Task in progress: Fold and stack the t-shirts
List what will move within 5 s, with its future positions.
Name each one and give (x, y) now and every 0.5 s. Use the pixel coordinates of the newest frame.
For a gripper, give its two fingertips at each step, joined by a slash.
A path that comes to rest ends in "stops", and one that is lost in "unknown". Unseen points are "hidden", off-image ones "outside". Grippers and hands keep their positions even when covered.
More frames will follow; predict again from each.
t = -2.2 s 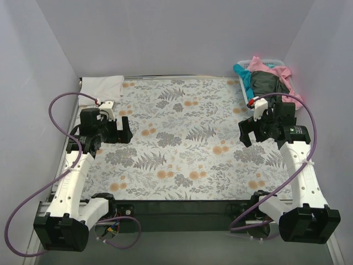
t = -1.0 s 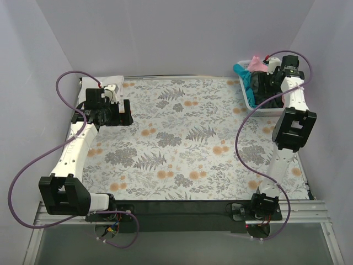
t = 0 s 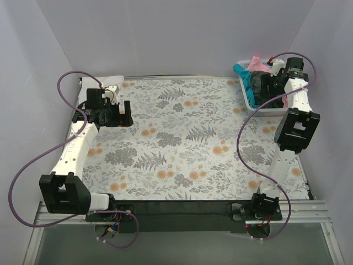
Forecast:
dark grey t-shirt: (267, 89) (268, 89) (277, 76) (253, 85) (196, 108) (183, 140) (183, 161) (183, 161) (184, 153) (186, 125) (190, 90)
robot's left gripper: (113, 123)/(133, 122) (114, 122)/(134, 122) (115, 119)/(135, 118) (116, 115)/(136, 114) (117, 111)/(136, 110) (108, 106)/(127, 106) (135, 131)/(147, 137) (145, 159)/(153, 162) (148, 162)/(155, 165) (148, 107)/(150, 108) (134, 69)/(136, 70)
robot's right gripper: (262, 95)/(273, 93) (270, 91)/(271, 90) (293, 41)/(294, 41) (279, 20)/(280, 19) (194, 63)/(195, 62) (194, 103)/(195, 102) (209, 149)/(211, 144) (212, 163)/(215, 159) (215, 173)/(219, 169) (218, 114)/(218, 114) (225, 77)/(226, 76)

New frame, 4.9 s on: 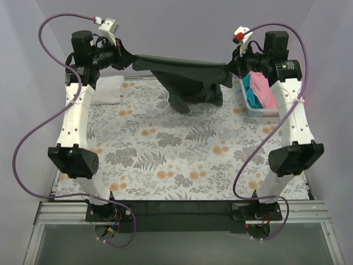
dark grey t-shirt: (189, 79) (193, 121) (203, 131) (203, 131) (202, 126) (201, 123) (200, 123) (184, 127) (181, 131) stops
robot's left gripper: (135, 57)/(137, 58) (158, 156)/(160, 159) (150, 121)/(159, 124) (153, 118)/(158, 119) (150, 141)/(155, 142) (155, 131)/(161, 132) (157, 133)/(159, 133) (137, 131)/(138, 131) (149, 136)/(151, 136) (136, 128)/(143, 131) (135, 137)/(142, 140)
robot's right gripper: (225, 67)/(226, 66) (231, 127)/(232, 126) (230, 132)/(235, 124) (224, 156)/(227, 151) (228, 137)/(232, 132) (225, 163)/(227, 156) (227, 173)/(228, 171) (220, 157)/(220, 156) (233, 160)/(233, 159) (231, 156)/(232, 155) (232, 156)/(232, 155)

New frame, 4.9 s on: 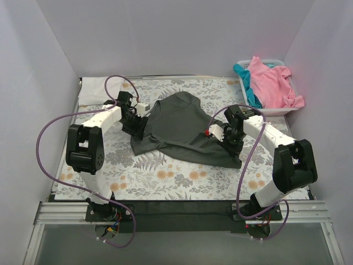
dark grey t-shirt: (181, 132) (181, 132) (184, 116) (182, 101) (175, 117) (173, 135) (171, 132) (172, 132) (173, 131) (177, 127) (178, 126)
robot's left gripper: (135, 136)/(143, 139) (136, 144)/(140, 146) (132, 118)/(133, 118) (108, 72)/(110, 73) (65, 74)/(68, 75) (100, 75)/(103, 75) (124, 74)/(132, 75) (125, 108)/(133, 108) (129, 141)/(134, 141) (123, 123)/(130, 123) (121, 132)/(129, 134)
robot's right gripper: (232, 156)/(232, 156) (232, 156)/(232, 155) (233, 139)/(233, 138) (239, 97)/(240, 96) (276, 82)/(278, 80) (240, 89)/(240, 88) (226, 87)/(232, 76) (225, 115)/(228, 110) (224, 143)/(226, 141) (228, 150)/(230, 148) (218, 140)/(220, 137)

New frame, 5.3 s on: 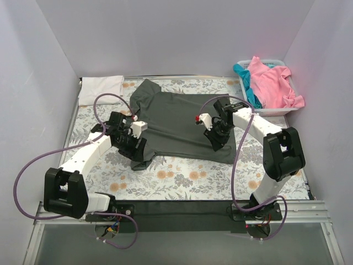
dark grey t-shirt: (179, 125) (179, 125) (179, 126) (179, 126) (179, 126) (179, 126) (179, 127) (179, 129) (178, 131) (177, 132) (176, 133)
robot's left gripper: (134, 156)/(143, 161) (143, 158)/(146, 161) (160, 151)/(166, 156) (147, 153)/(152, 158) (133, 167)/(137, 170) (124, 160)/(132, 166) (132, 159)/(140, 164) (125, 166)/(130, 169) (140, 161)/(145, 165) (123, 178)/(126, 183) (131, 155)/(136, 159)
robot's right gripper: (214, 151)/(216, 147) (224, 155)/(226, 152) (226, 154)/(228, 151) (226, 154)/(228, 152) (229, 157)/(230, 155) (232, 154)/(234, 150) (231, 159)/(233, 155) (232, 159)/(233, 157) (233, 159)/(233, 158) (233, 163)/(236, 158) (230, 155)/(231, 153)

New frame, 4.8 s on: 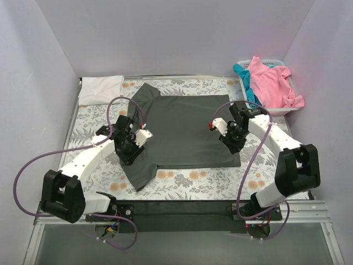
dark grey t-shirt: (176, 133) (176, 134) (173, 143) (173, 143) (173, 143) (173, 143) (173, 143) (174, 143) (174, 143) (174, 146) (175, 149)
robot's left gripper: (128, 159)/(132, 164) (127, 162)/(132, 166) (128, 152)/(134, 157) (128, 97)/(139, 99) (128, 97)/(138, 98) (126, 101)/(135, 102) (127, 102)/(134, 103) (131, 102)/(133, 102) (130, 93)/(132, 93) (123, 105)/(125, 105) (124, 118)/(126, 119)
robot's right gripper: (232, 154)/(233, 150) (234, 167)/(236, 164) (228, 146)/(229, 143) (221, 97)/(225, 95) (219, 100)/(226, 96) (218, 102)/(224, 99) (219, 101)/(220, 100) (221, 101)/(222, 101) (223, 98)/(224, 98) (227, 104)/(228, 104) (227, 112)/(228, 111)

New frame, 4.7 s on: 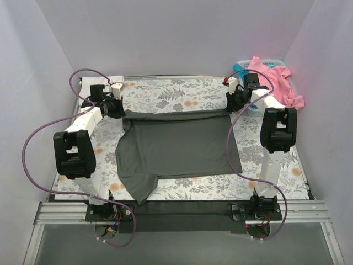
robot's left gripper: (124, 115)/(125, 115) (123, 126)/(127, 127) (126, 110)/(132, 111) (132, 118)/(134, 118) (133, 125)/(136, 127) (135, 143)/(137, 145) (139, 127)/(146, 133) (152, 136)/(153, 137) (153, 142)/(156, 144) (148, 129)/(155, 133) (152, 133)/(153, 134)
robot's right gripper: (227, 110)/(228, 110) (226, 119)/(232, 114) (226, 110)/(231, 105) (225, 113)/(230, 109) (225, 114)/(231, 110) (226, 115)/(231, 112) (224, 116)/(228, 112) stops

